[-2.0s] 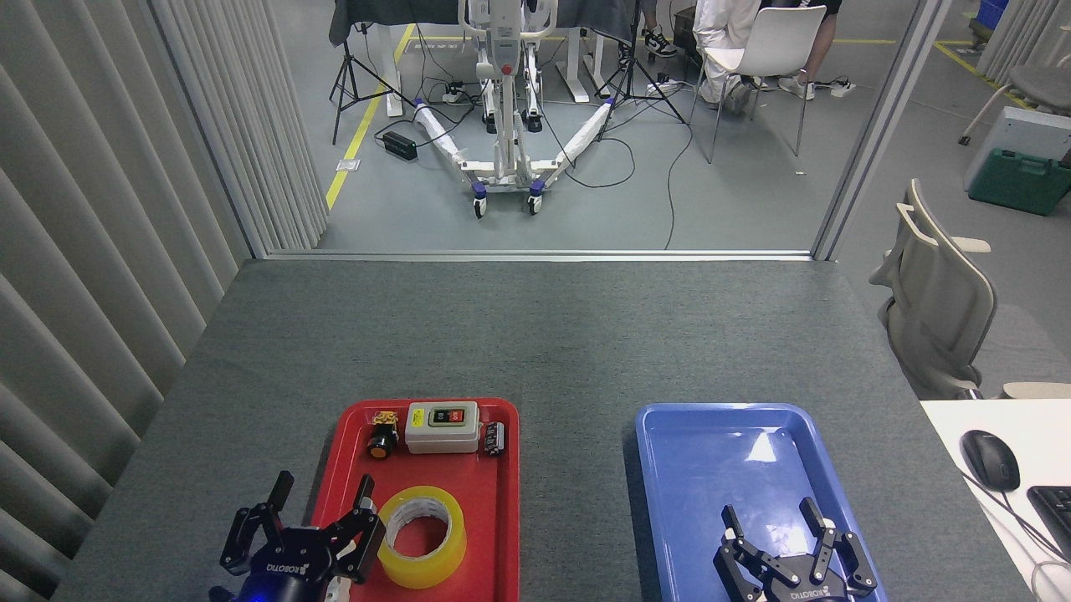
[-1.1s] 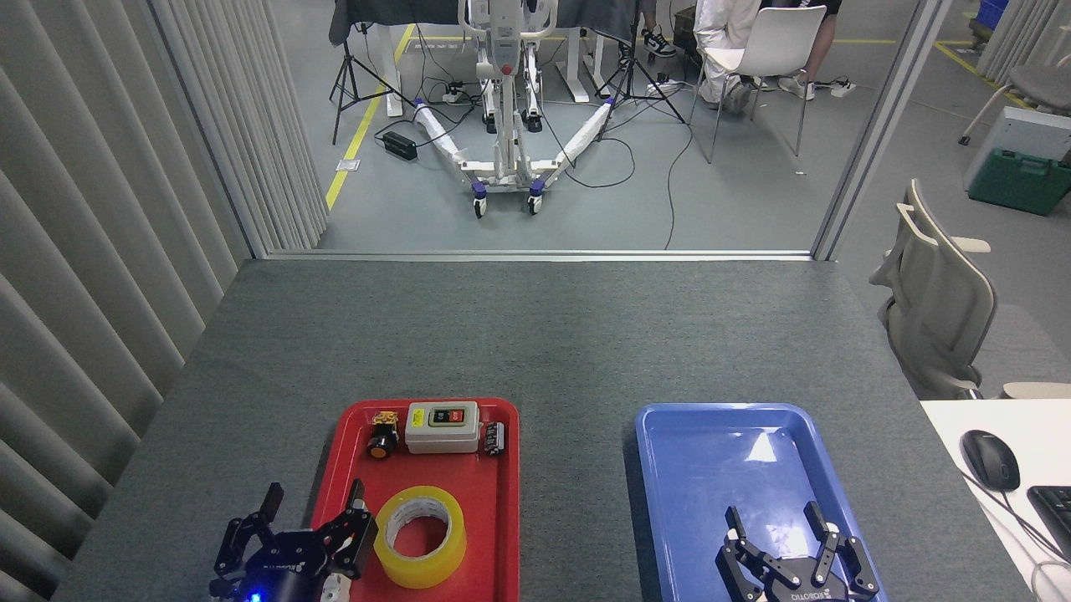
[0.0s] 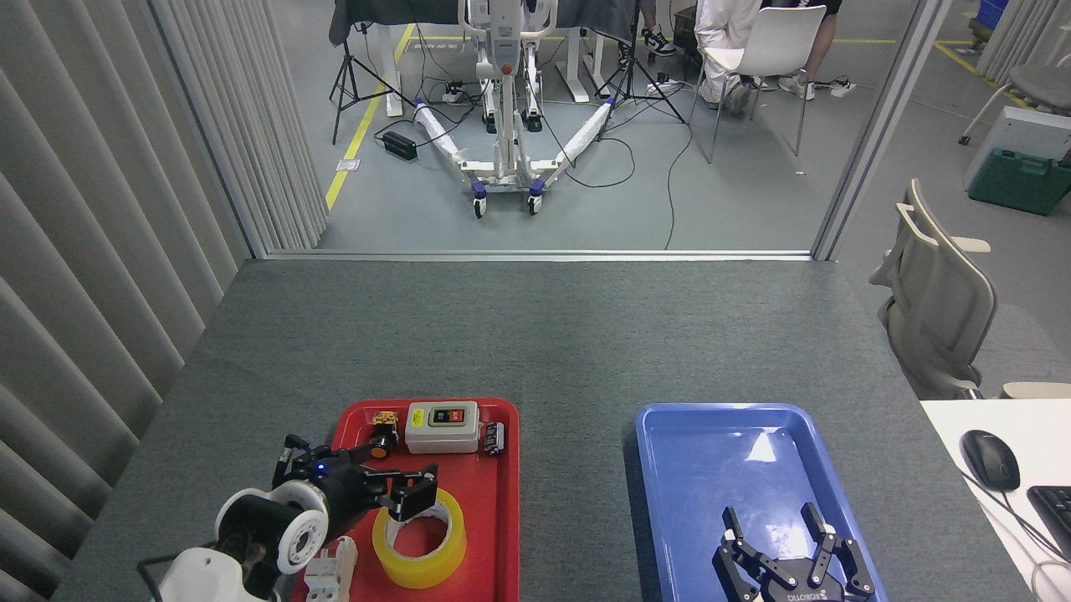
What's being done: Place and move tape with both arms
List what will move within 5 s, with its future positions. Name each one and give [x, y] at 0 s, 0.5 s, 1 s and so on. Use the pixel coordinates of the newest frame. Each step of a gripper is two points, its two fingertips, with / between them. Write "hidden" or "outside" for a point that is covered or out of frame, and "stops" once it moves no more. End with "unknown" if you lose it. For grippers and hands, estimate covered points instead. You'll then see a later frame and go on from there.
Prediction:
yellow tape roll: [420, 537] [420, 537] [420, 537] [430, 539] [481, 495] [572, 431] [611, 454] [616, 463] [622, 469] [630, 488] [635, 500]
robot's left gripper: [374, 451]/[435, 470] [375, 478]/[428, 508] [379, 502]/[430, 523] [403, 527]/[403, 527] [450, 476]/[450, 476] [575, 395]/[575, 395] [612, 445]/[612, 445] [611, 449]/[611, 449] [616, 448]/[616, 448] [626, 475]/[626, 475] [631, 483]/[631, 483]
robot's right gripper: [799, 505]/[726, 511] [799, 505]/[727, 511] [798, 505]/[726, 511] [798, 506]/[726, 512] [798, 506]/[726, 512] [780, 503]/[710, 515] [723, 502]/[667, 547] [767, 493]/[709, 537] [758, 496]/[700, 543] [706, 494]/[651, 553] [662, 505]/[629, 543]

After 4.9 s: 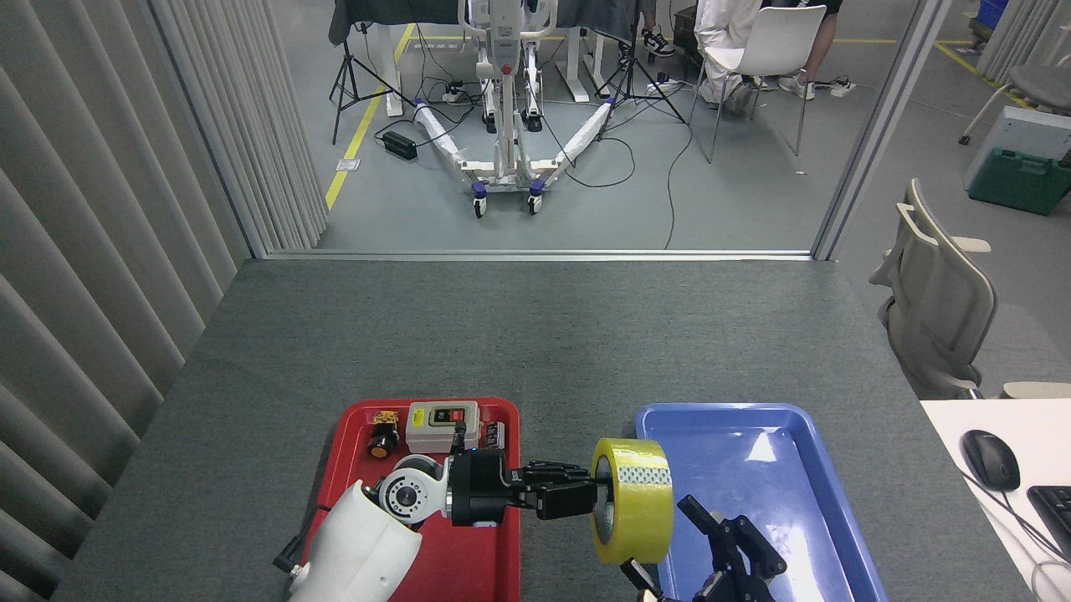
yellow tape roll: [633, 500] [643, 498] [648, 508] [671, 514] [707, 481] [729, 461] [731, 495] [746, 497] [769, 498] [778, 525] [781, 525]
robot's left gripper: [628, 484]/[628, 484] [637, 493]/[637, 493] [632, 499]/[646, 512] [624, 508]/[634, 531] [400, 426]/[417, 435] [326, 453]/[381, 452] [328, 491]/[395, 489] stops
robot's right gripper: [671, 502]/[628, 550] [644, 519]/[637, 526] [642, 523]/[639, 526] [676, 522]/[676, 522] [692, 476]/[692, 476] [710, 460]/[710, 460] [710, 505]/[710, 505] [729, 510]/[729, 510] [748, 495]/[748, 495] [755, 536]/[755, 536] [775, 494]/[775, 494]

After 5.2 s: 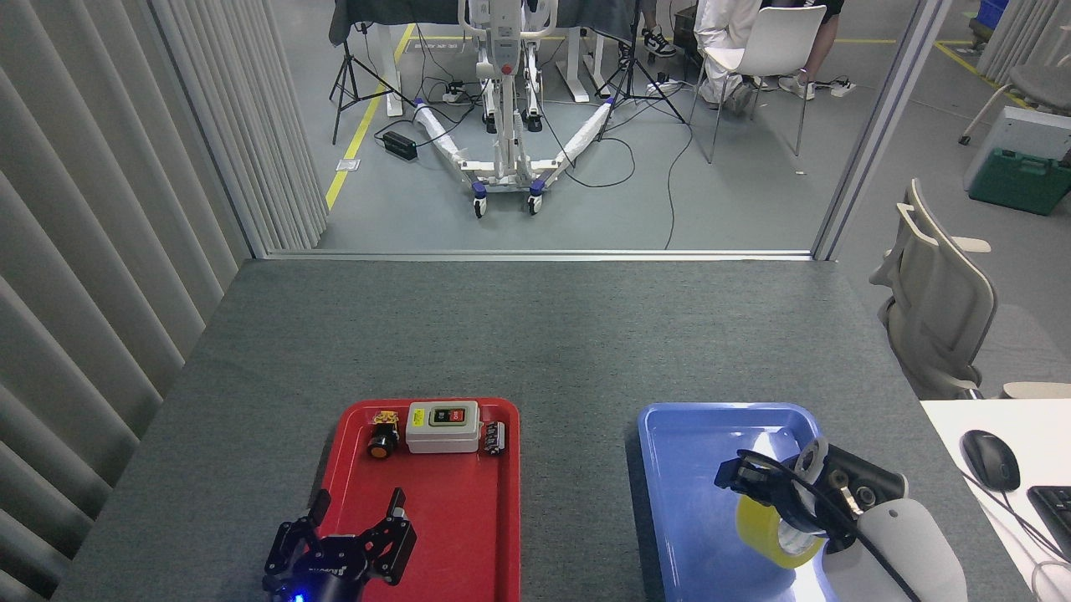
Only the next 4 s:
yellow tape roll: [782, 522] [778, 533] [773, 533] [787, 544] [784, 537] stops
robot's left gripper: [331, 488]/[399, 487] [331, 487]/[398, 485] [333, 486]/[400, 485] [337, 484]/[404, 484] [345, 480]/[411, 482] [300, 476]/[365, 465] [288, 458]/[356, 450] [294, 464]/[361, 463] [281, 457]/[346, 455]
robot's right gripper: [763, 504]/[763, 504] [762, 519]/[753, 515] [804, 531]/[735, 497] [828, 481]/[756, 465] [869, 444]/[794, 450] [865, 470]/[791, 471] [862, 476]/[789, 478] [847, 477]/[775, 481] [839, 476]/[767, 480]

